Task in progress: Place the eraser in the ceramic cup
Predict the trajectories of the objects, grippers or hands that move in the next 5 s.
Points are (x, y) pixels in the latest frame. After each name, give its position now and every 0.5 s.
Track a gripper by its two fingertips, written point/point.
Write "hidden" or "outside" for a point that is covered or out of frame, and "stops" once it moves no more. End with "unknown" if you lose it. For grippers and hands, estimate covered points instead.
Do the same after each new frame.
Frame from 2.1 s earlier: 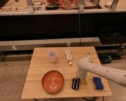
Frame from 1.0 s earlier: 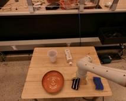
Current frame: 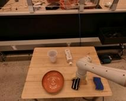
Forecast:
black and white striped eraser: (76, 84) (76, 82) (76, 80) (75, 78) (75, 76) (75, 74) (75, 73) (72, 71) (69, 69) (67, 67) (64, 65)
robot's right gripper: (85, 84)/(71, 81) (82, 83)/(74, 82) (79, 82)/(78, 82) (78, 82)/(78, 82) (78, 79)/(77, 79) (76, 75)/(76, 75) (74, 69)/(73, 69) (70, 64)/(69, 64) (65, 62)/(64, 62) (61, 59)/(61, 59) (58, 57)/(57, 57)

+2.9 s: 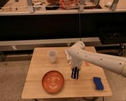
black and white striped eraser: (75, 73) (73, 71) (70, 69) (67, 67) (65, 66) (62, 64) (59, 62) (57, 60) (54, 58) (51, 56) (49, 54)
robot's right gripper: (75, 70)/(74, 70) (71, 66)/(70, 66) (66, 63)/(65, 63) (63, 60)/(62, 60) (59, 57)/(58, 57) (56, 56)/(55, 56) (53, 55)/(52, 55) (50, 54)/(49, 54) (49, 53)/(48, 53) (48, 53)/(48, 53) (48, 52)/(47, 52)

